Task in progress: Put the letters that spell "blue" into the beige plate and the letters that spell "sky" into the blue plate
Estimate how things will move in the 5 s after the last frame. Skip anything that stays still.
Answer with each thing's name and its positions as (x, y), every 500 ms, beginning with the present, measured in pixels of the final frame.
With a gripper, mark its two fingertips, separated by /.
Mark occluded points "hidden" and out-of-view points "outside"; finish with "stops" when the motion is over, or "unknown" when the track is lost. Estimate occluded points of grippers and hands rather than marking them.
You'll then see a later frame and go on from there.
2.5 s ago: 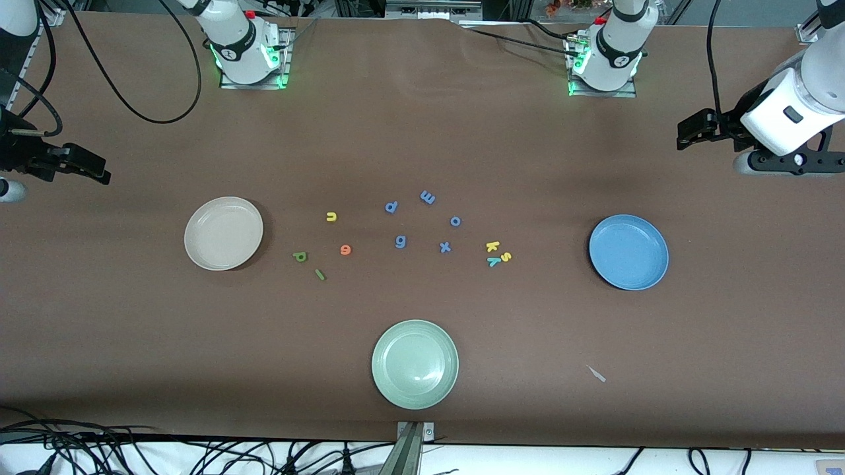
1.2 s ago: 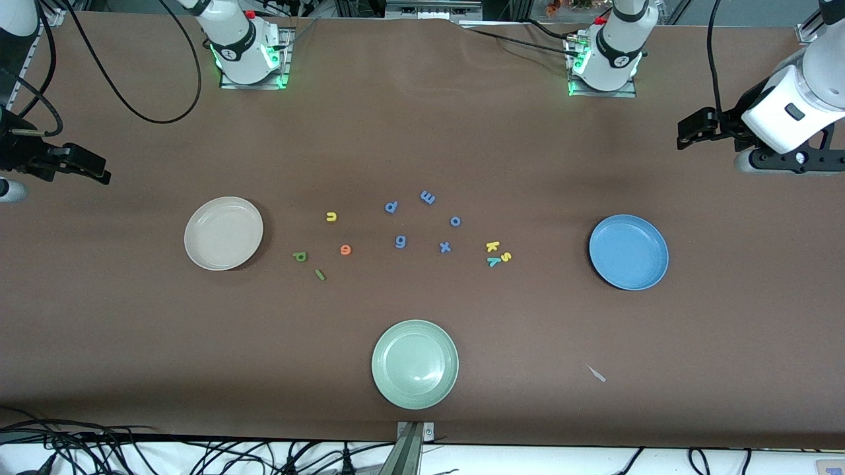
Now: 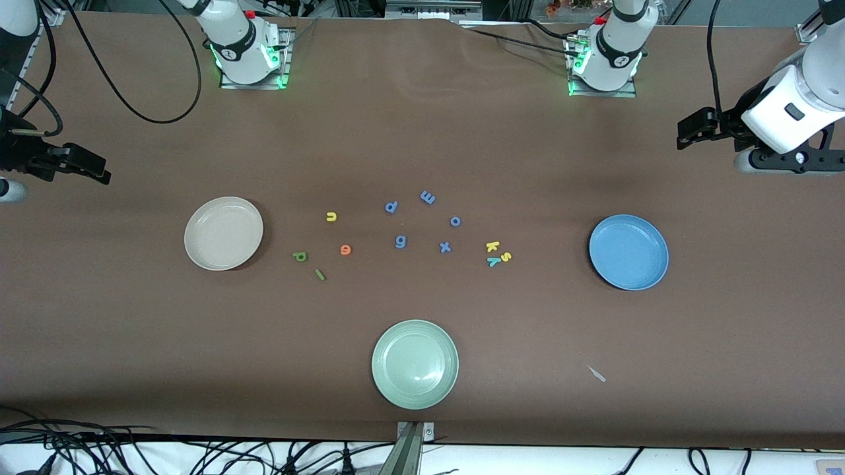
robot's left gripper: (680, 143)/(732, 145) (680, 143)/(732, 145) (680, 143)/(732, 145) (680, 143)/(732, 145) (680, 143)/(732, 145) (679, 143)/(732, 145) (678, 143)/(731, 145) (678, 144)/(731, 146) (677, 144)/(731, 147) (673, 150)/(725, 153) (666, 169)/(717, 172)
robot's right gripper: (56, 177)/(107, 180) (56, 177)/(107, 180) (56, 177)/(107, 180) (56, 177)/(107, 180) (56, 177)/(107, 180) (56, 177)/(107, 180) (56, 177)/(107, 180) (56, 177)/(107, 180) (56, 177)/(107, 179) (62, 179)/(113, 180) (149, 213)/(195, 211)

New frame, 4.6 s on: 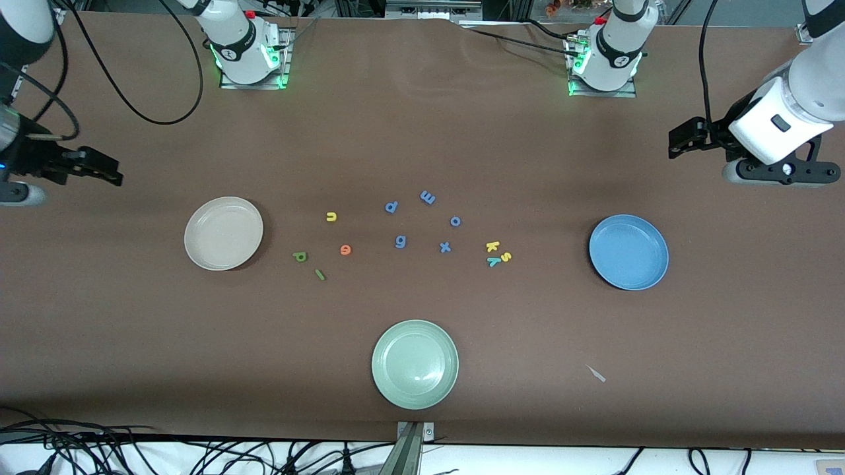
robot's left gripper: (672, 152)/(724, 155) (662, 174)/(713, 177) (613, 207)/(657, 212) (557, 220)/(595, 229) (524, 237)/(559, 247) (498, 244)/(529, 254) (497, 247)/(523, 256) (494, 248)/(520, 257) (496, 251)/(517, 258) (501, 254)/(513, 258) (502, 255)/(511, 258)
robot's right gripper: (68, 180)/(119, 182) (160, 218)/(205, 216) (246, 239)/(286, 236) (299, 226)/(334, 225) (304, 221)/(337, 222) (313, 216)/(345, 217) (320, 216)/(343, 217) (326, 217)/(340, 217) (329, 218)/(338, 218) (284, 226)/(294, 226) (228, 231)/(241, 230)

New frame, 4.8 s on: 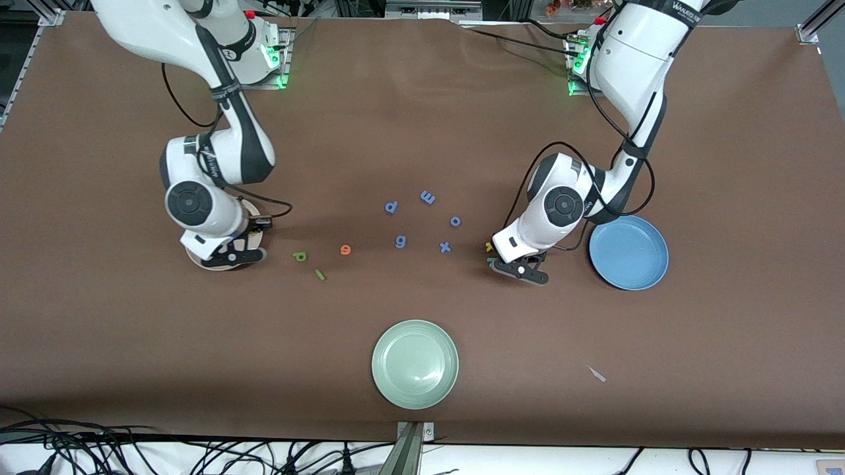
green letter b: (300, 256) (300, 256) (300, 256) (300, 256) (300, 256) (300, 256) (299, 256) (286, 254) (267, 252) (238, 240) hidden
robot's left gripper: (502, 254)/(512, 257) (510, 261)/(519, 263) (590, 256)/(600, 260) (624, 247)/(633, 251) (601, 241)/(627, 254) (502, 224)/(527, 233) (486, 237)/(508, 243) (479, 241)/(501, 247) (483, 244)/(496, 247) (490, 248)/(493, 249) (496, 253)/(505, 255)
robot's right gripper: (247, 231)/(257, 230) (223, 231)/(248, 229) (252, 238)/(288, 235) (276, 252)/(311, 250) (282, 255)/(316, 252) (290, 254)/(314, 252) (292, 255)/(309, 252) (293, 255)/(306, 253) (259, 249)/(272, 246) (226, 237)/(241, 232) (230, 247)/(263, 234)

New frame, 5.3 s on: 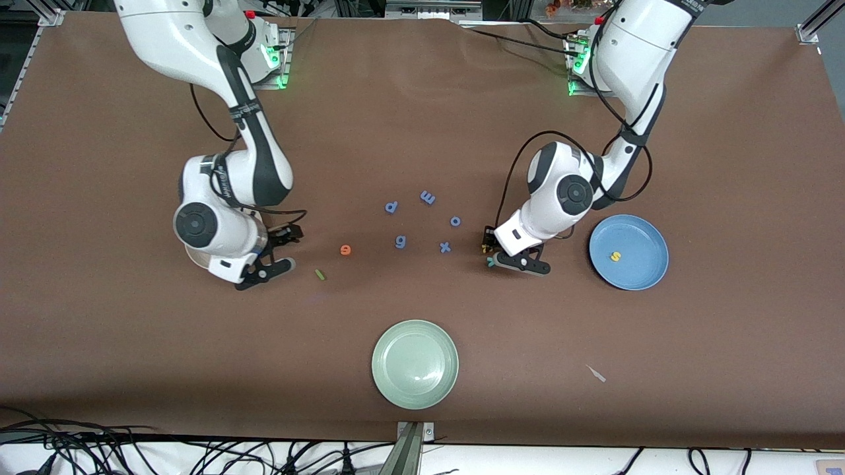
green letter l: (319, 274) hidden (319, 274) (319, 274) hidden hidden hidden (247, 219) hidden (247, 219) (247, 219)
yellow letter k: (490, 247) hidden hidden hidden (526, 261) (601, 255) stops
robot's left gripper: (486, 246)/(504, 251) (474, 238)/(492, 242) (479, 240)/(490, 243) (481, 242)/(486, 243) (526, 255)/(531, 256) (601, 244)/(606, 246) (594, 239)/(613, 247) (513, 234)/(534, 239) (497, 256)/(519, 257) (489, 261)/(511, 260) (487, 261)/(504, 260)
robot's right gripper: (263, 254)/(296, 240) (290, 266)/(322, 251) (301, 275)/(331, 260) (313, 275)/(326, 268) (319, 273)/(322, 272) (288, 269)/(291, 266) (244, 240)/(248, 238) (229, 227)/(239, 223) (262, 237)/(297, 232) (315, 244)/(349, 243) (322, 246)/(356, 244)

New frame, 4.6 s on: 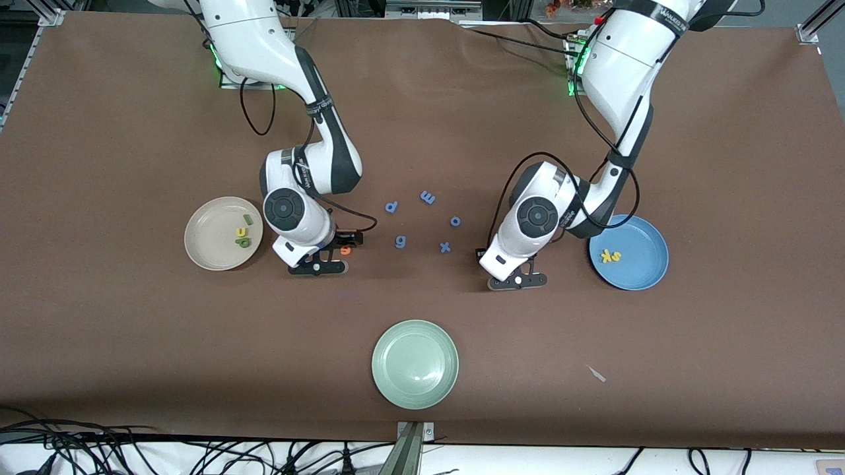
orange letter e: (346, 249) (346, 249) (346, 249) (346, 249) (307, 243) (266, 237) (248, 234) stops
robot's left gripper: (486, 261)/(508, 259) (489, 261)/(501, 260) (492, 262)/(496, 262) (541, 265)/(544, 265) (627, 235)/(631, 236) (624, 224)/(648, 230) (644, 205)/(683, 215) (690, 141)/(741, 154) (718, 111)/(773, 124) (719, 123)/(774, 130) (719, 123)/(774, 130)
robot's right gripper: (319, 244)/(353, 243) (325, 246)/(358, 244) (332, 248)/(355, 247) (340, 249)/(350, 248) (298, 244)/(308, 242) (241, 229)/(251, 228) (226, 227)/(250, 225) (226, 221)/(263, 219) (192, 215)/(232, 209) (136, 197)/(180, 191) (82, 172)/(131, 168)

